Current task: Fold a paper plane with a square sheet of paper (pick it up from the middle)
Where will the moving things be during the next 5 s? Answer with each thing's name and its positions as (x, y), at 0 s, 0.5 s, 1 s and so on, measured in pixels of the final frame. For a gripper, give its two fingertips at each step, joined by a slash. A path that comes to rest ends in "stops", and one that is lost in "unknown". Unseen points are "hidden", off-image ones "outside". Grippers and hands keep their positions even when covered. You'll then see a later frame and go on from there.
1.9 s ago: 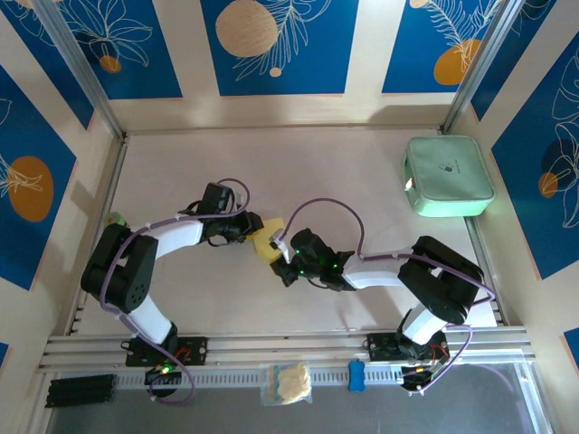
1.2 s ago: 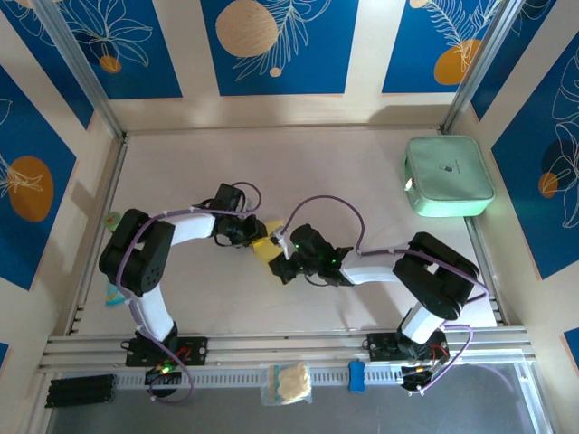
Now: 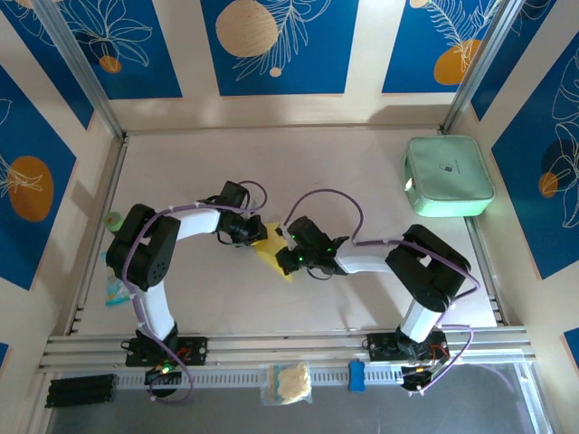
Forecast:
robot's left gripper: (265, 241)/(267, 240) (265, 241)/(267, 240) (265, 241)/(267, 240) (265, 241)/(267, 240) (263, 233)/(268, 231) (258, 248)/(261, 245) (266, 250)/(268, 248) (268, 254)/(270, 252) (268, 255)/(270, 253) (266, 255)/(269, 253) (259, 241)/(263, 239)

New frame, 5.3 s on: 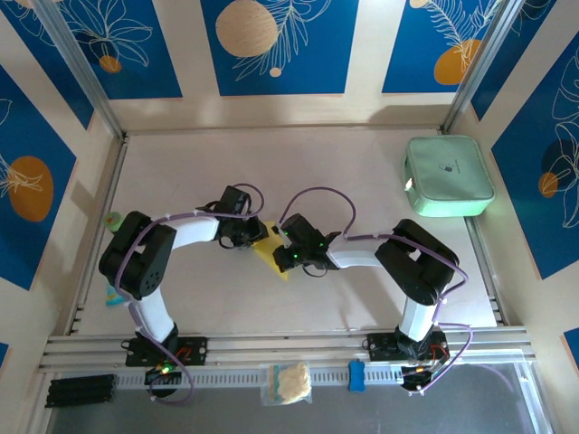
robot's left gripper: (262, 239)/(266, 237) (262, 240)/(265, 239) (263, 239)/(265, 239) (263, 238)/(267, 236) (262, 239)/(265, 237) (271, 252)/(273, 251) (269, 258)/(270, 256) stops
robot's right gripper: (279, 256)/(279, 256) (281, 255)/(281, 255) (282, 255)/(282, 255) (282, 256)/(282, 256) (282, 256)/(282, 256) (281, 255)/(281, 255) (281, 255)/(281, 255) (281, 250)/(291, 247) (278, 256)/(284, 256) (277, 270)/(280, 269) (278, 269)/(281, 268)

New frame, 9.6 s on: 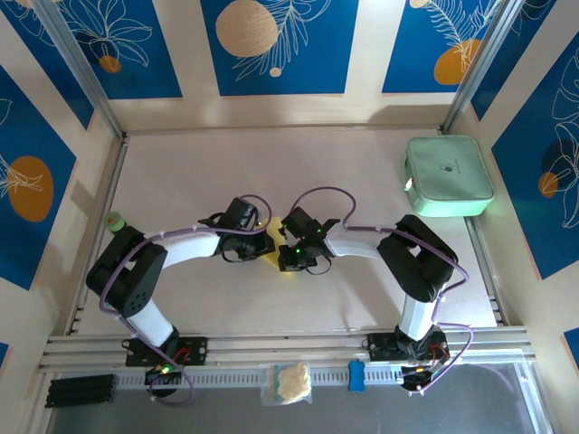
robot's left gripper: (270, 251)/(273, 250) (262, 254)/(265, 253) (240, 242)/(242, 240) (259, 242)/(261, 241) (260, 252)/(261, 252) (260, 252)/(261, 252) (262, 253)/(262, 253) (262, 253)/(262, 252) (262, 253)/(262, 253) (262, 253)/(262, 253) (261, 238)/(268, 235)
robot's right gripper: (284, 268)/(284, 268) (284, 269)/(285, 268) (283, 268)/(283, 268) (282, 266)/(282, 266) (280, 262)/(280, 262) (275, 260)/(276, 260) (284, 267)/(284, 267) (294, 275)/(295, 275) (276, 263)/(276, 263) (292, 275)/(292, 275) (287, 255)/(293, 255)

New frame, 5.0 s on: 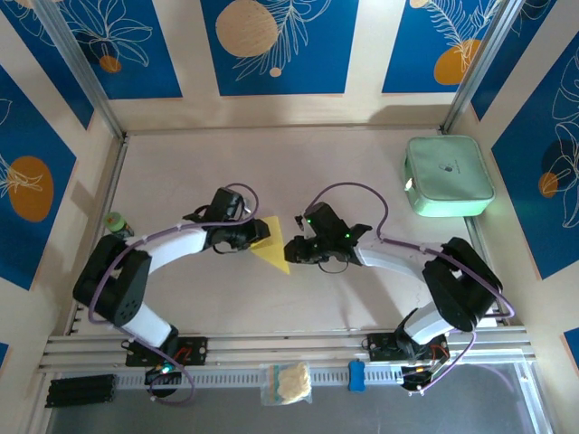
robot's left gripper: (261, 239)/(268, 235) (246, 248)/(255, 240) (249, 253)/(258, 246) (252, 250)/(260, 244) (251, 251)/(260, 244) (250, 252)/(259, 244) (249, 252)/(259, 245) (249, 252)/(255, 247) (250, 250)/(256, 246) (249, 250)/(255, 245) (254, 246)/(258, 242)
robot's right gripper: (288, 255)/(293, 255) (277, 247)/(283, 248) stops

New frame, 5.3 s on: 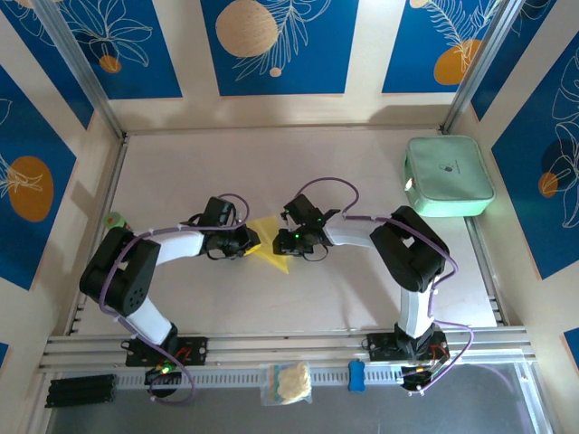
robot's left gripper: (256, 246)/(259, 244) (258, 240)/(258, 240) (257, 239)/(258, 238) (256, 240)/(256, 239) (255, 240)/(256, 239) (247, 239)/(252, 233) (241, 243)/(246, 237) (243, 245)/(248, 239) (244, 249)/(250, 243) (249, 244)/(253, 240) (252, 242)/(255, 238)
robot's right gripper: (278, 251)/(284, 251) (283, 244)/(293, 241) (273, 256)/(281, 250) (277, 255)/(287, 247) (271, 258)/(281, 249) (274, 253)/(276, 251) (275, 251)/(275, 251) (279, 243)/(281, 242) stops

